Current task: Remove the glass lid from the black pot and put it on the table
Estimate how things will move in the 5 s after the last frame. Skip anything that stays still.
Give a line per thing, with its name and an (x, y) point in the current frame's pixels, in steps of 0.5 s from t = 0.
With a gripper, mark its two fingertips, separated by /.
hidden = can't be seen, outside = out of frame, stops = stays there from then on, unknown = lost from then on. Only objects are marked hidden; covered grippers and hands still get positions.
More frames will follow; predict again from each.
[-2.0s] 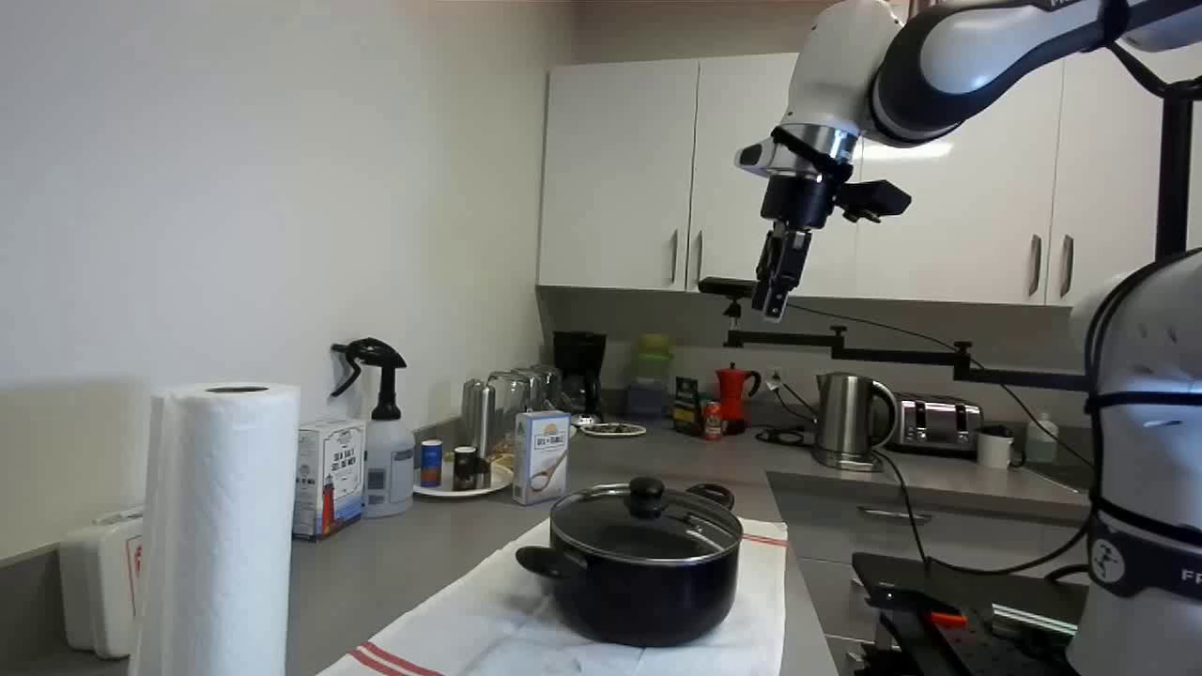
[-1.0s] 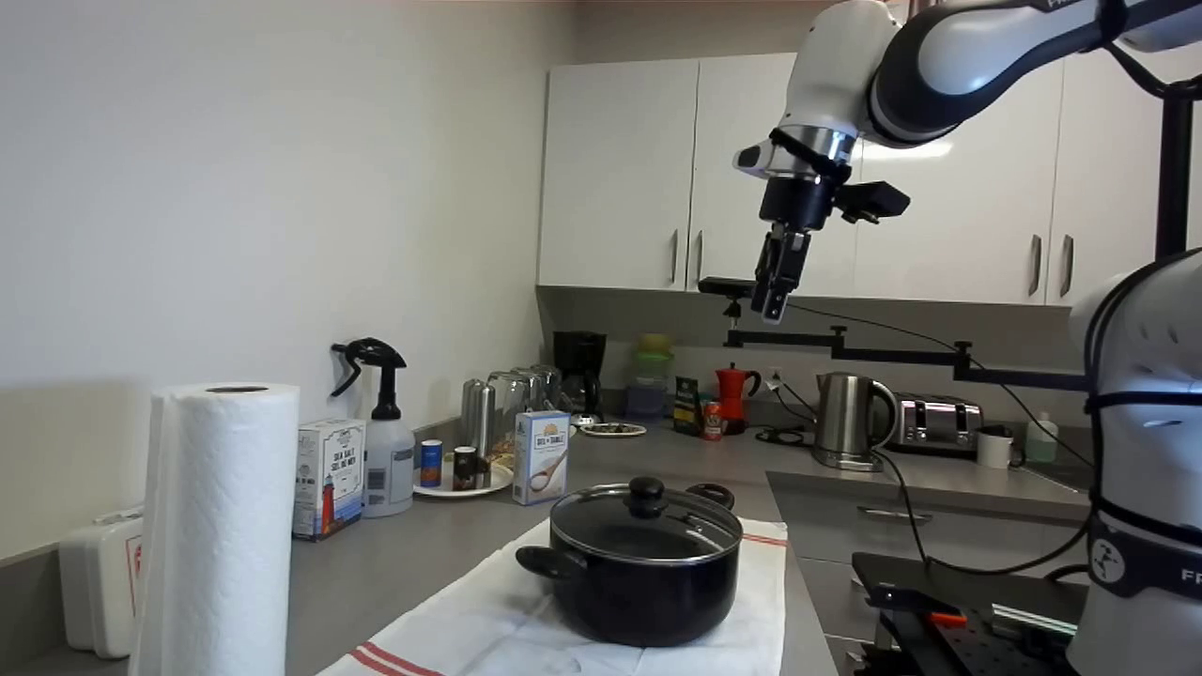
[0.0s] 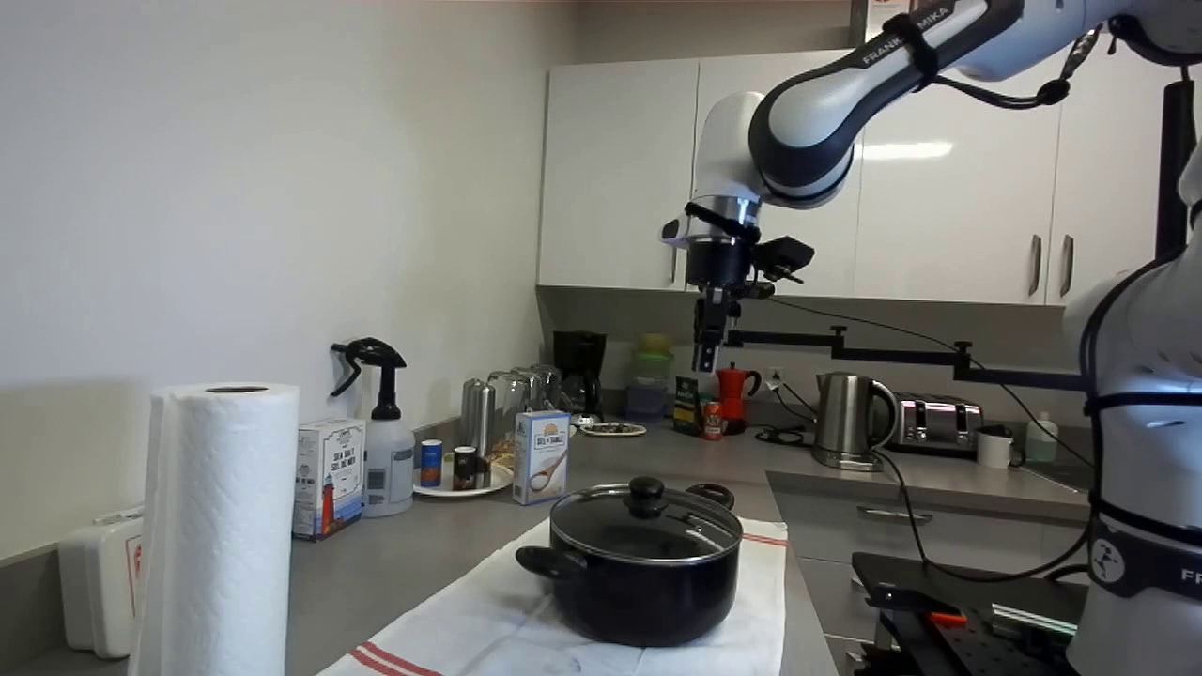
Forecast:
gripper: (698, 371)/(703, 377) (674, 408)/(674, 413) (655, 434)/(653, 444) (644, 442)/(640, 454) (640, 444)/(635, 456) (644, 453)/(641, 465) (652, 464)/(650, 478) (650, 476)/(649, 492) stops

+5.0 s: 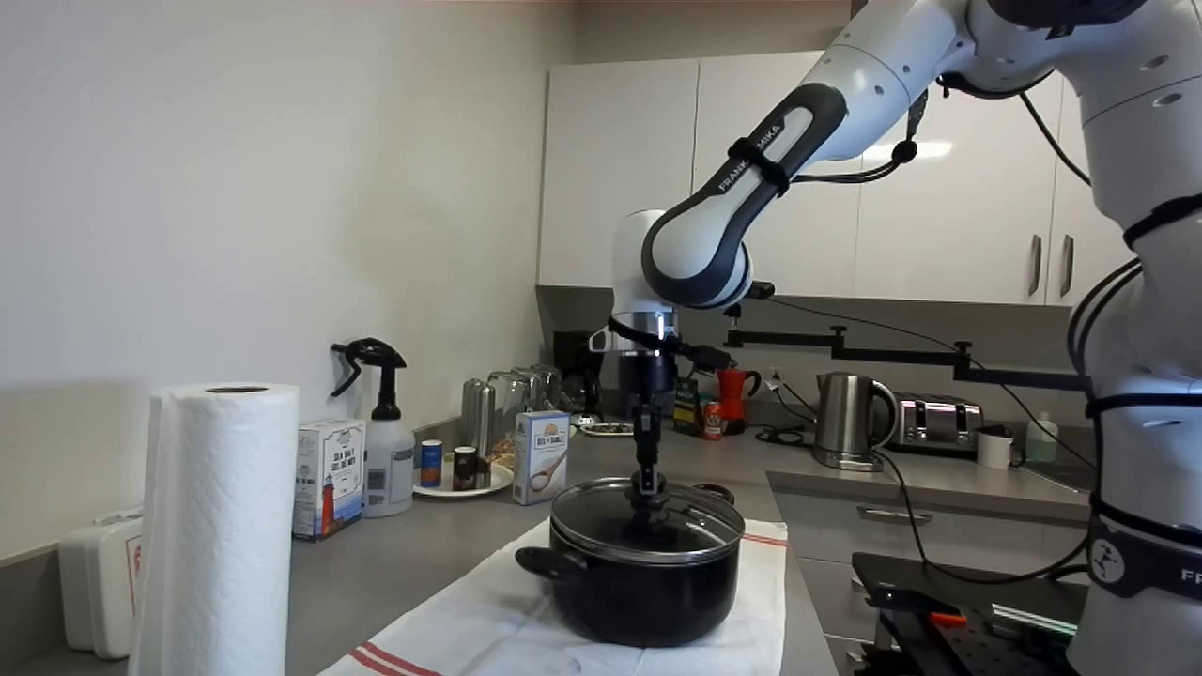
glass lid with black knob: (648, 516) (654, 488) (654, 486) (641, 508) (623, 544) (603, 584) (594, 616) (587, 646) (580, 674) stops
gripper: (649, 482)/(648, 492) (655, 454)/(656, 463) (653, 450)/(657, 460) (636, 460)/(651, 474) (614, 489)/(641, 508) (590, 517)/(623, 539) (583, 550)/(618, 572) (571, 594)/(606, 618) (565, 627)/(601, 651) (565, 651)/(602, 674) outside

